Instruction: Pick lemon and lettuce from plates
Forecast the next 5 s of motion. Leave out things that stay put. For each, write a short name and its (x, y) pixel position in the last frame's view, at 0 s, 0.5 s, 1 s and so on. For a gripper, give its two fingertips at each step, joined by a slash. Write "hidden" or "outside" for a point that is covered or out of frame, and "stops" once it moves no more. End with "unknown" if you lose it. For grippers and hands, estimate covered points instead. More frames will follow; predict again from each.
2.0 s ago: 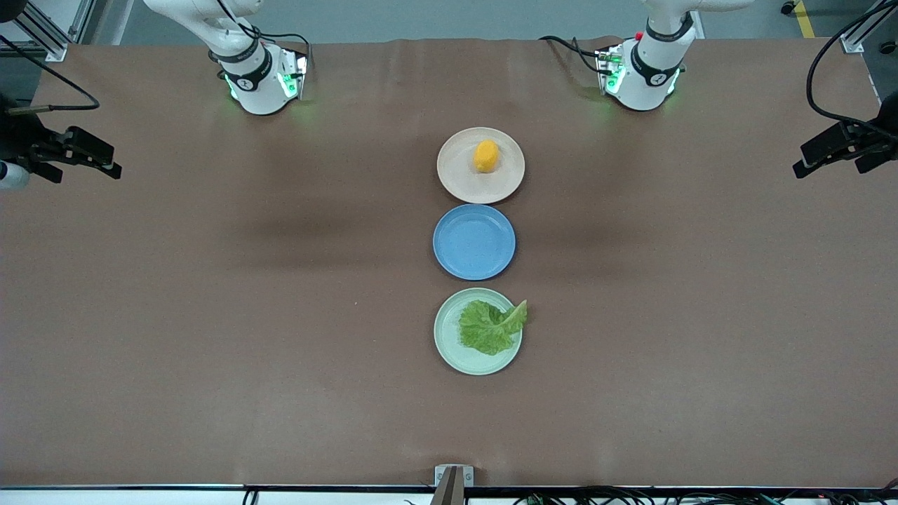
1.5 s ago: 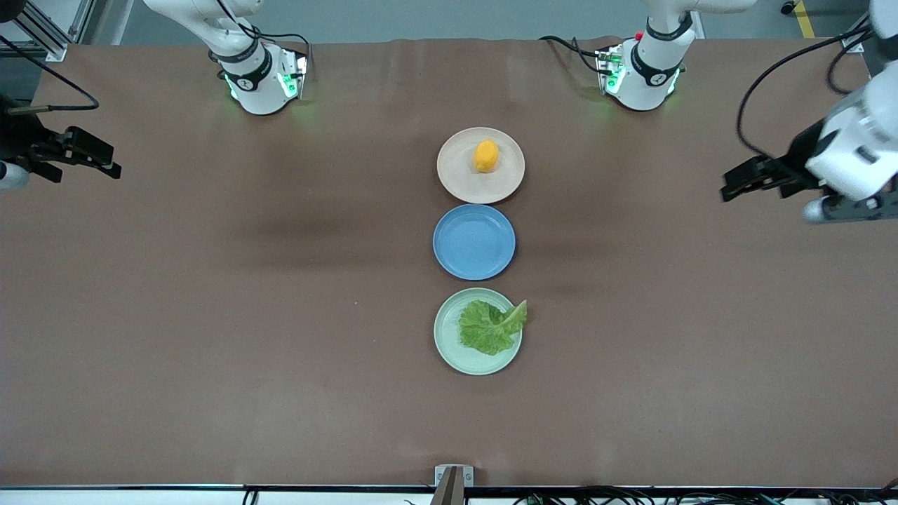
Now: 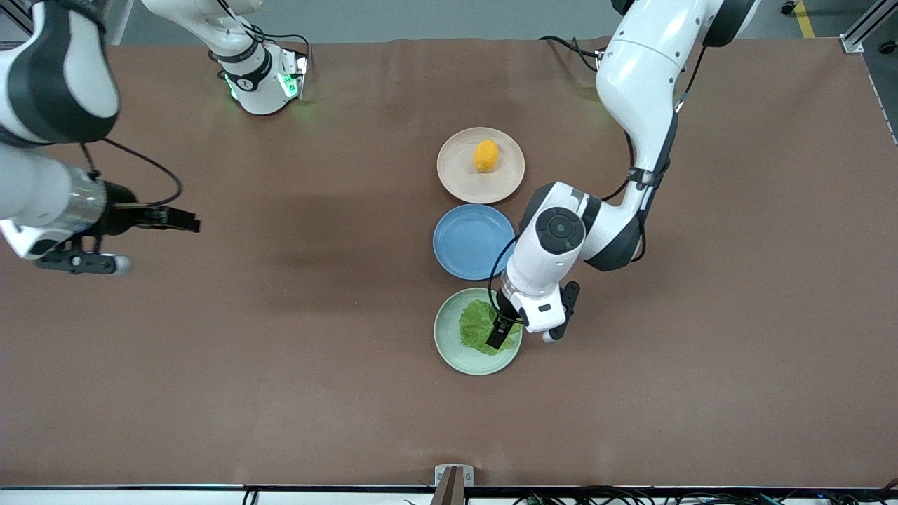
yellow lemon: (485, 156) (485, 156) (485, 156) (485, 157) (484, 158) (484, 159) (484, 159) (476, 167) (442, 193) (345, 243) (259, 274)
green lettuce leaf: (490, 327) (490, 327) (490, 327) (490, 328) (490, 330) (489, 328) (489, 325) (491, 319) (497, 313) (555, 293) (618, 268)
robot's left gripper: (493, 342)/(509, 308) (487, 344)/(499, 310) (483, 340)/(495, 307) (482, 336)/(493, 305) (483, 330)/(489, 314) (485, 326)/(486, 323) (483, 324)/(484, 322) (486, 315)/(487, 313) (492, 313)/(493, 310) (552, 289)/(553, 286) (617, 264)/(619, 262)
robot's right gripper: (154, 224)/(198, 227) (313, 172)/(356, 183) (431, 134)/(467, 144) (461, 145)/(493, 156) (468, 152)/(500, 162) (467, 152)/(498, 162) (475, 154)/(502, 165) (479, 160)/(500, 168) (436, 186)/(462, 193) (332, 240)/(360, 245) (249, 271)/(276, 271)

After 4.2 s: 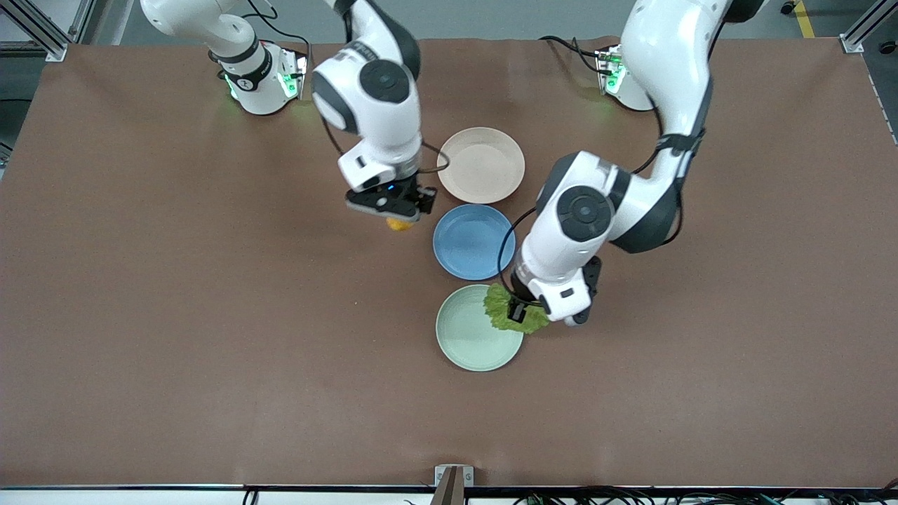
yellow lemon: (400, 216) (302, 261) (251, 277) (249, 278) (249, 279) (256, 278) stops
green lettuce leaf: (515, 309) (586, 281) (625, 267) stops
robot's left gripper: (513, 305)/(514, 302) (587, 276)/(588, 274) (631, 263)/(633, 261) (632, 268)/(634, 267) (634, 274)/(646, 265) (650, 265)/(682, 250) (717, 229)/(757, 221) (764, 201)/(814, 197) (789, 196)/(846, 193) (783, 197)/(839, 194) (781, 194)/(837, 191)
robot's right gripper: (388, 211)/(416, 218) (288, 258)/(316, 260) (232, 274)/(257, 272) (242, 278)/(266, 275) (246, 278)/(269, 274) (250, 277)/(273, 272) (241, 278)/(274, 271) (210, 277)/(249, 273) (149, 265)/(193, 263) (105, 257)/(153, 257) (106, 250)/(154, 249)

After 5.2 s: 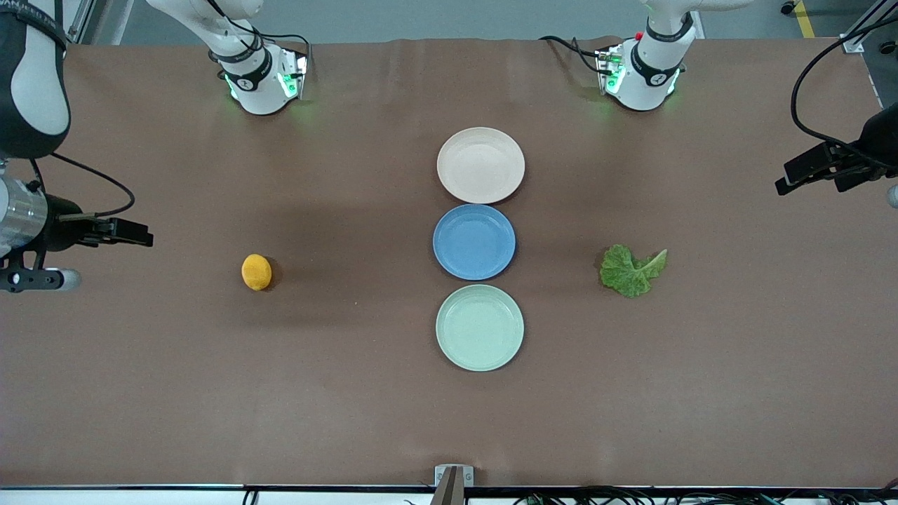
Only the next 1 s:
robot's right gripper: (104, 242)/(152, 242) (94, 219)/(146, 217) (86, 191)/(139, 189)

